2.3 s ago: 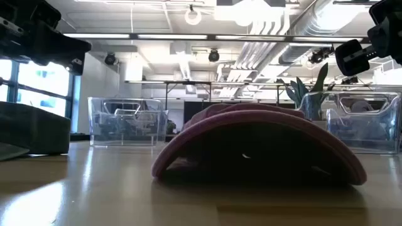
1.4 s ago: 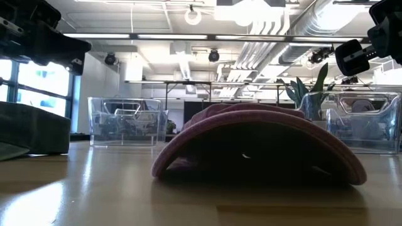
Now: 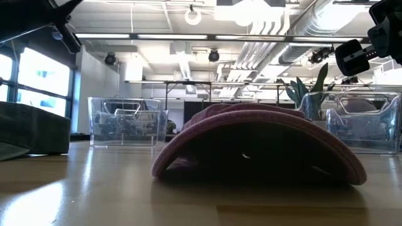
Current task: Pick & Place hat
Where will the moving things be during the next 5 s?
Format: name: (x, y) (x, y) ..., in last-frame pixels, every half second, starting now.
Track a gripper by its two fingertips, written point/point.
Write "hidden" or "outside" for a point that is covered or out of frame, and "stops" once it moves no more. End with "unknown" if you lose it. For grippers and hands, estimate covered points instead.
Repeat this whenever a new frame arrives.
maroon baseball cap: (259, 146) (259, 146) (259, 146) (259, 146) (264, 145) (266, 135) (251, 100) (243, 42) (247, 3) (261, 25) (244, 17)
robot's left gripper: outside (140, 6)/(140, 6) outside (287, 7)/outside (251, 93)/(239, 129) (255, 116)/(256, 143) (214, 20)/(215, 20) outside outside outside outside
robot's right gripper: (395, 14)/(395, 15) (396, 14)/(394, 15) (396, 14)/(394, 15) (396, 14)/(394, 15) (397, 14)/(395, 15) (396, 14)/(395, 15) (397, 14)/(395, 14) (396, 14)/(395, 14) (394, 14)/(393, 14) (394, 14)/(393, 14) (353, 5)/(352, 6)

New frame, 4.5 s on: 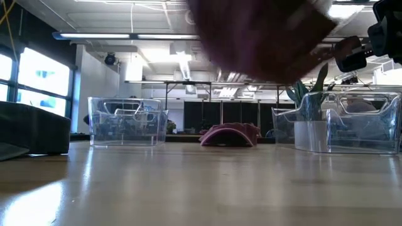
maroon baseball cap: (261, 25) (244, 17) (226, 8) (212, 1) hidden hidden (216, 2) (222, 1) (228, 0) hidden hidden
robot's right gripper: (394, 14)/(393, 14) (353, 5)/(352, 6) (312, 24)/(311, 25) outside outside outside outside outside outside outside outside

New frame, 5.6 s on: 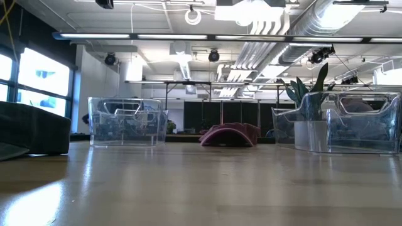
maroon baseball cap: hidden hidden hidden hidden (275, 18) (282, 29) (293, 41) (303, 51) (315, 71) (317, 99) (311, 105)
robot's left gripper: outside outside outside (145, 1)/outside outside outside outside outside (149, 1)/outside stops
robot's right gripper: outside outside outside outside outside outside outside (315, 10)/(315, 10) (330, 47)/(330, 47) (325, 62)/(325, 62) (310, 73)/(310, 73)

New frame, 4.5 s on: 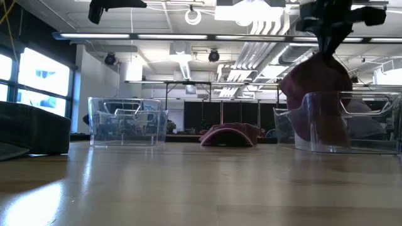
maroon baseball cap: (317, 99) (311, 105) (308, 112) stops
robot's left gripper: (147, 4)/outside (148, 2)/outside outside outside (154, 5)/outside (161, 14)/outside (160, 15)/outside (155, 21)/(155, 5) (149, 17)/outside (143, 4)/outside outside
robot's right gripper: (325, 62)/(325, 62) (310, 73)/(310, 73) (296, 86)/(295, 85) (302, 71)/(300, 67) (336, 93)/(335, 94) (323, 88)/(323, 88) (343, 39)/(343, 42) outside outside outside (284, 20)/(285, 23)

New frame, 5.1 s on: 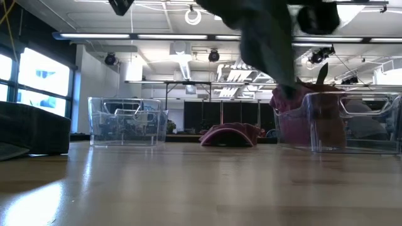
dark green baseball cap: (258, 28) (216, 18) (216, 16) (206, 15) (202, 20) (210, 20) (203, 20) (179, 34) (176, 26) (176, 32) (183, 24)
robot's left gripper: outside outside outside outside (168, 15)/(168, 15) (170, 14)/(170, 14) (165, 25)/(165, 25) outside (174, 38)/(172, 36) (184, 22)/(184, 22) outside
robot's right gripper: (256, 7)/(256, 9) outside outside outside outside outside/(198, 14) (196, 17)/(198, 20) (204, 35)/(205, 37) (206, 21)/(207, 23) (218, 9)/(219, 11) (248, 28)/(249, 29)

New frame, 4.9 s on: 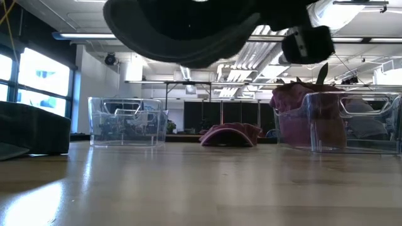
dark green baseball cap: (182, 24) (184, 27) (186, 30) (189, 30) (189, 31) (180, 36) (182, 12) (182, 2) (183, 4) (181, 7) (178, 33)
robot's left gripper: outside outside (189, 21)/(189, 21) (193, 51)/(193, 51) (177, 3)/(177, 3) outside outside outside outside (184, 14)/(184, 14) outside
robot's right gripper: (240, 25)/(241, 26) (267, 41)/(267, 42) (234, 35)/(235, 37) (247, 11)/(248, 13) (248, 22)/(249, 23) (231, 28)/(232, 29) outside outside outside outside (229, 27)/(229, 28)

